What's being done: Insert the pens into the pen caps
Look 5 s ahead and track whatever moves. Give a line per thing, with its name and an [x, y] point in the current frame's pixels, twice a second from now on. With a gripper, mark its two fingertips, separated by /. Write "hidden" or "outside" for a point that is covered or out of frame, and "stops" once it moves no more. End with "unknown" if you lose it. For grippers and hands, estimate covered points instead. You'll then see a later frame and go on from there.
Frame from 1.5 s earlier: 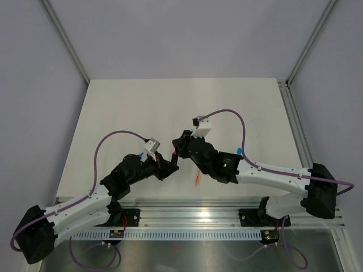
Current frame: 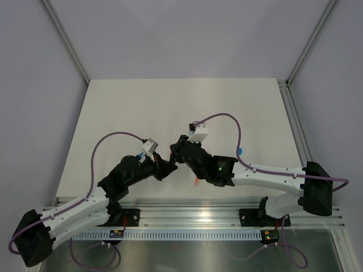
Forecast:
black highlighter with pink tip: [172, 158] [173, 162] [173, 166] [173, 168] [173, 170] [173, 163] [168, 132] [161, 151] [165, 159] [169, 161] [170, 161]
pink pen cap: hidden hidden hidden hidden [177, 162] [176, 154] [166, 123] [159, 142] [164, 150] [169, 152] [169, 152]
robot's left gripper: [176, 165]/[176, 165] [175, 168]/[176, 169] [175, 174]/[176, 174] [175, 174]/[176, 175] [175, 177]/[176, 178] [175, 175]/[176, 175] [174, 140]/[175, 141] [170, 160]/[170, 162] [175, 169]/[175, 170] stops
robot's right gripper: [172, 146]/[177, 146] [172, 150]/[177, 150] [173, 157]/[178, 157] [174, 158]/[179, 158] [175, 163]/[179, 163] [174, 166]/[179, 166] [175, 191]/[175, 191] [182, 169]/[192, 159] [171, 147]/[180, 131] [164, 143]/[169, 133] [162, 148]/[167, 139]

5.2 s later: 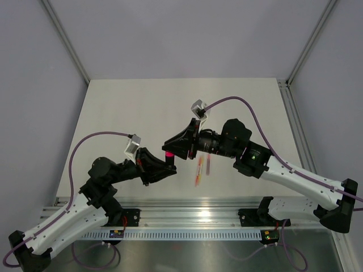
black highlighter with pink tip: [170, 161] [172, 163] [175, 168] [176, 172] [177, 175] [178, 178] [176, 177] [177, 176] [178, 168] [174, 161] [173, 156]
pink pen cap: [169, 152] [172, 154] [175, 160] [178, 164] [181, 168] [184, 172] [180, 168] [181, 167] [179, 159] [174, 151] [171, 144]
robot's left gripper: [176, 169]/[176, 170] [178, 170]/[178, 171] [180, 175]/[180, 176] [178, 177]/[178, 179] [179, 183]/[179, 184] [177, 185]/[177, 187] [177, 184]/[177, 185] [180, 184]/[179, 185] [180, 172]/[180, 172] [179, 170]/[179, 171] [169, 168]/[177, 175]
robot's right gripper: [163, 146]/[165, 142] [166, 148]/[167, 146] [169, 155]/[170, 153] [172, 157]/[173, 155] [163, 162]/[164, 160] [179, 168]/[180, 167] [174, 164]/[174, 163] [176, 163]/[177, 162] [174, 166]/[179, 164] [172, 162]/[174, 161] [173, 152]/[174, 152]

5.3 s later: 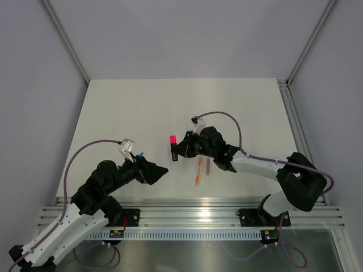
black highlighter with pink tip: [174, 151] [175, 156] [177, 158] stops
pink pen cap: [173, 139] [172, 146] [171, 150] [171, 154] stops
black highlighter with blue tip: [136, 159] [136, 159] [136, 159] [136, 159] hidden [136, 159] hidden hidden [141, 156] [142, 155] [145, 153]
robot's left gripper: [156, 165]/[168, 169] [140, 163]/[157, 161] [130, 163]/[149, 158] [120, 162]/[138, 154] [126, 162]/[143, 156] [128, 165]/[145, 160] [133, 164]/[148, 160] [131, 164]/[146, 160] [136, 163]/[144, 161] [139, 161]/[144, 160] [141, 159]/[145, 158]
robot's right gripper: [174, 149]/[174, 149] [176, 154]/[176, 154] [177, 157]/[185, 156] [180, 148]/[190, 146] [183, 150]/[194, 148] [184, 149]/[194, 147] [183, 149]/[193, 147] [183, 148]/[193, 146] [183, 148]/[193, 146] [184, 150]/[187, 149] [179, 156]/[186, 154]

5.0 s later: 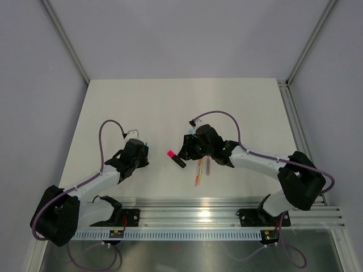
black highlighter with blue tip: [145, 153] [153, 152] [165, 154] [168, 157] [172, 153] [176, 158] [176, 160] [175, 156] [176, 153] [177, 155] [178, 156]
robot's left gripper: [142, 159]/[146, 158] [149, 159]/[153, 159] [161, 163]/[164, 163] [165, 165]/[168, 165] [168, 164]/[174, 165] [178, 165]/[182, 168] [181, 169]/[181, 170] [178, 164]/[178, 165] [178, 161]/[179, 162] [178, 161]/[180, 163] [180, 165]/[181, 166]
robot's right gripper: [179, 155]/[186, 154] [170, 151]/[179, 149] [163, 156]/[173, 154] [165, 154]/[170, 153] [170, 150]/[172, 150] [173, 157]/[174, 155] [173, 159]/[173, 157] [174, 163]/[177, 156] [201, 150]/[209, 148] [236, 152]/[244, 157] [237, 150]/[246, 156]

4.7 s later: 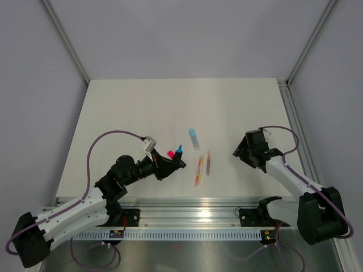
blue pen cap: hidden hidden [238, 151] [232, 151] [219, 150] [220, 153] [223, 152] hidden hidden hidden hidden
robot's right gripper: [235, 153]/[246, 160] [236, 149]/[244, 153] [236, 147]/[242, 149] [233, 149]/[237, 150] [217, 149]/[219, 149] [220, 152]/[223, 152] [218, 150]/[230, 149] [210, 156]/[220, 158] [211, 154]/[221, 156] [215, 154]/[225, 157] [219, 152]/[230, 154]

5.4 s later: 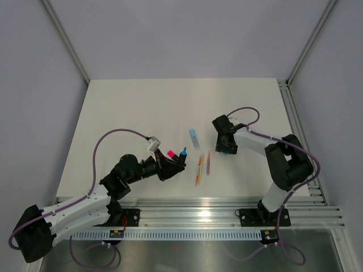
black highlighter with blue tip: [182, 158] [182, 159] [183, 159] [183, 159] [183, 159] [183, 162] [183, 171] [185, 176] [187, 179] [189, 180] [190, 181]
blue pen cap: [225, 151] [225, 151] [225, 151] [223, 151] [223, 152] [215, 151] [206, 153] [203, 161] [203, 167] [203, 169] [202, 170]
robot's left gripper: [183, 166]/[184, 167] [183, 166]/[184, 168] [184, 167]/[185, 168] [184, 166]/[185, 168] [184, 167]/[185, 168] [184, 168]/[185, 169] [183, 180]/[183, 181] [184, 185]/[185, 187] [187, 186]/[187, 187] [187, 186]/[188, 188] [188, 188]/[189, 190]
robot's right gripper: [221, 151]/[230, 152] [223, 151]/[228, 152] [221, 150]/[229, 150] [221, 150]/[227, 150] [222, 150]/[226, 150] [216, 146]/[220, 146] [202, 150]/[205, 150] [201, 159]/[203, 159] [200, 164]/[201, 164] [200, 166]/[202, 166] [200, 167]/[201, 167]

